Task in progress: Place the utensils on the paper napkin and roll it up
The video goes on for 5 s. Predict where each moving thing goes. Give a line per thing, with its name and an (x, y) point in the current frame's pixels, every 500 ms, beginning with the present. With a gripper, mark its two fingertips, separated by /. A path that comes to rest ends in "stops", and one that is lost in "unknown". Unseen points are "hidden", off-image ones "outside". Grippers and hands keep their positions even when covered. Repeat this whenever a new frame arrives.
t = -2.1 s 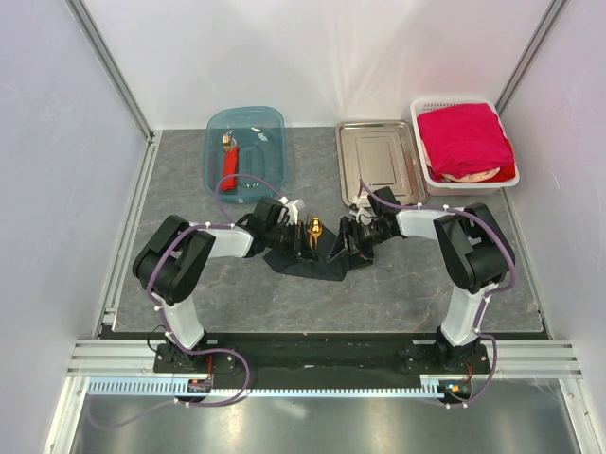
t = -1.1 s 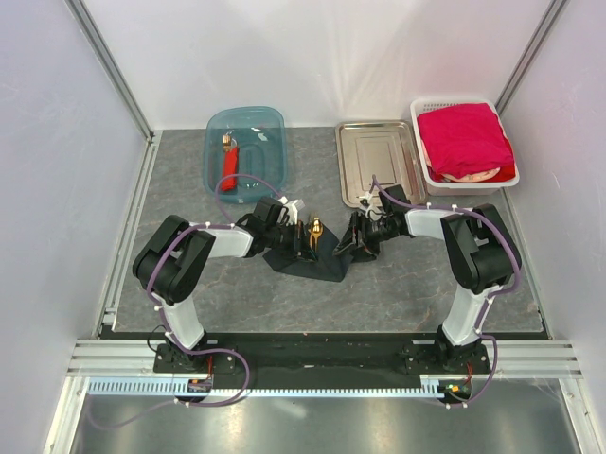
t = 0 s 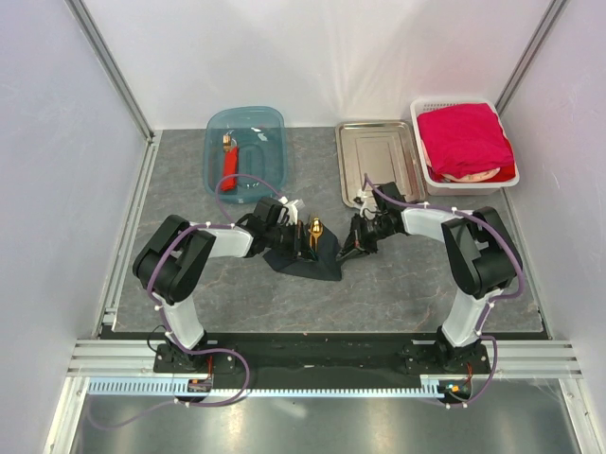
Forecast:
dark paper napkin: (310, 254) (304, 254) (304, 253) (304, 253) (304, 253) (302, 252) (302, 252) (302, 252) (302, 251) (301, 249) (298, 247)
robot's left gripper: (316, 259)/(316, 259) (316, 259)/(316, 259) (314, 251)/(315, 251) (299, 262)/(299, 262) (298, 269)/(298, 269) (299, 267)/(299, 267) (299, 257)/(305, 256) (302, 251)/(310, 251) (307, 254)/(307, 254) stops
robot's right gripper: (338, 259)/(338, 259) (321, 259)/(321, 259) (322, 262)/(322, 262) (323, 260)/(323, 260) (320, 259)/(320, 259) (315, 258)/(315, 258) (319, 259)/(319, 259) (319, 257)/(319, 257) (318, 256)/(318, 256) (316, 252)/(316, 252) (304, 243)/(304, 243)

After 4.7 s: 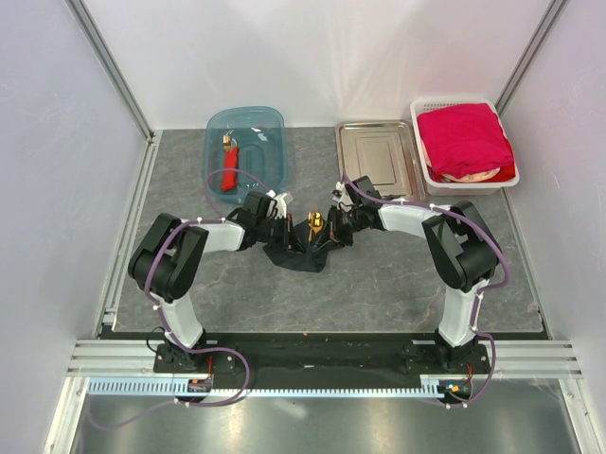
robot's left gripper: (305, 251)/(305, 251) (305, 251)/(305, 251) (305, 250)/(305, 250) (304, 246)/(306, 245) (293, 258)/(298, 257) (295, 262)/(295, 262) (297, 262)/(297, 262) (295, 260)/(298, 260) (288, 258)/(297, 256) (285, 250)/(294, 247) (291, 248)/(294, 247)
robot's right gripper: (314, 250)/(314, 250) (300, 243)/(300, 243) (298, 245)/(298, 245) (308, 249)/(308, 249) (309, 249)/(309, 249) (306, 248)/(306, 248) (302, 250)/(302, 250) (299, 247)/(302, 250) (295, 242)/(302, 250) (299, 246)/(303, 250) (300, 248)/(302, 250)

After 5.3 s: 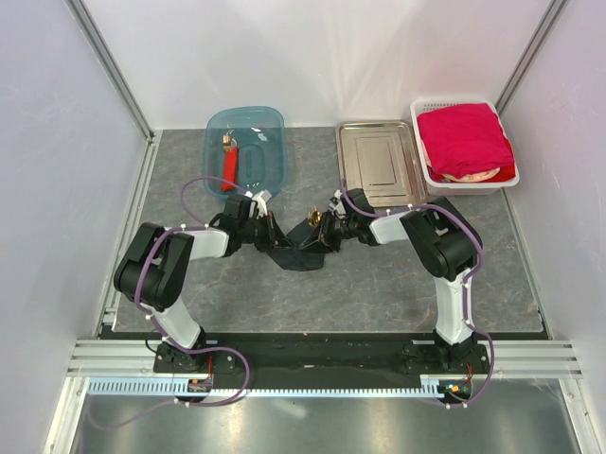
robot's left gripper: (293, 245)/(293, 245) (289, 248)/(289, 248) (289, 247)/(289, 247) (289, 245)/(289, 245) (291, 235)/(295, 235) (305, 256)/(306, 255) (305, 258)/(305, 258) (305, 258)/(305, 258) (305, 258)/(305, 258) (303, 254)/(304, 254) (304, 259)/(304, 259)
robot's right gripper: (301, 248)/(303, 250) (309, 226)/(311, 227) (310, 240)/(310, 240) (307, 243)/(307, 243) (307, 245)/(307, 245) (305, 245)/(305, 245) (306, 244)/(307, 244) (314, 241)/(314, 241) (308, 249)/(308, 249) stops

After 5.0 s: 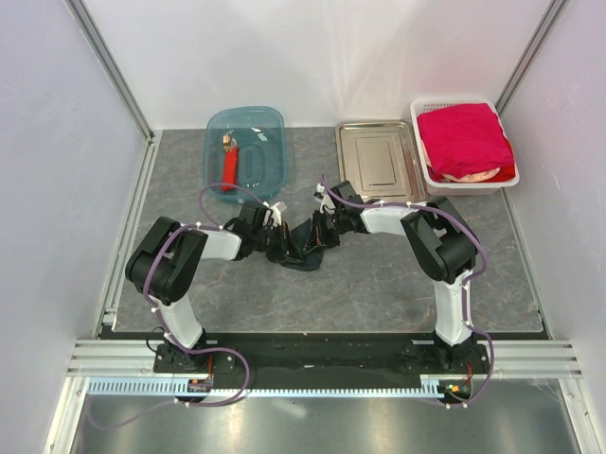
robot's left gripper: (304, 259)/(304, 259) (302, 262)/(302, 262) (301, 262)/(301, 262) (282, 252)/(293, 249) (260, 252)/(274, 244) (282, 246)/(293, 240) (292, 239)/(303, 232) (284, 248)/(295, 242) (277, 254)/(287, 248) (275, 257)/(285, 250) (278, 247)/(281, 246)
robot's right gripper: (304, 253)/(304, 253) (306, 236)/(309, 237) (309, 241)/(310, 241) stops

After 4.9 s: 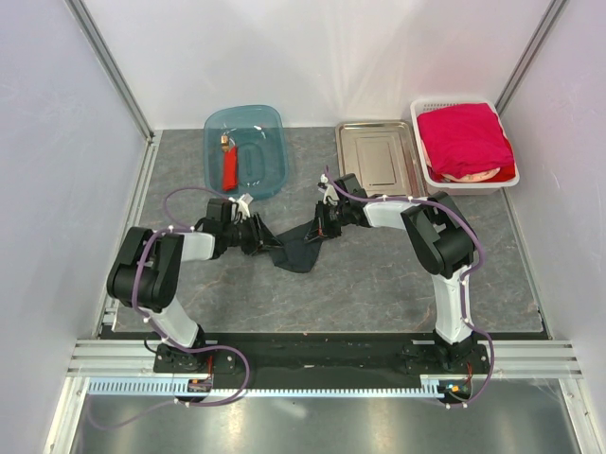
dark paper napkin: (296, 248) (299, 252) (304, 251) (306, 251) (306, 251) (307, 250) (307, 250) (307, 250) (307, 250) (310, 250) (313, 252)
robot's left gripper: (278, 247)/(282, 244) (286, 251)/(286, 251) (306, 259)/(306, 259) (305, 259)/(305, 259) (305, 259)/(305, 259) (306, 259)/(306, 259) (305, 258)/(305, 258) (305, 258)/(305, 258) (306, 258)/(306, 258) (316, 254)/(316, 254) (325, 261)/(325, 261)
robot's right gripper: (306, 242)/(306, 242) (304, 246)/(304, 246) (304, 246)/(304, 246) (305, 245)/(305, 245) (313, 238)/(315, 238) (320, 240)/(320, 240) (315, 238)/(315, 238) stops

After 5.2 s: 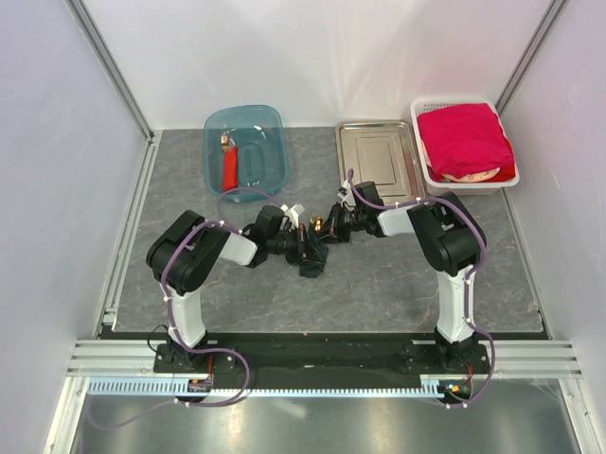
robot's right gripper: (313, 242)/(313, 242) (315, 240)/(315, 240) (324, 233)/(327, 234) (319, 227)/(334, 232) (319, 240)/(329, 243) (326, 243)/(327, 243) (326, 243)/(327, 243) (326, 241)/(328, 242) (324, 217)/(330, 219) (320, 256)/(323, 258) (321, 257)/(321, 257)

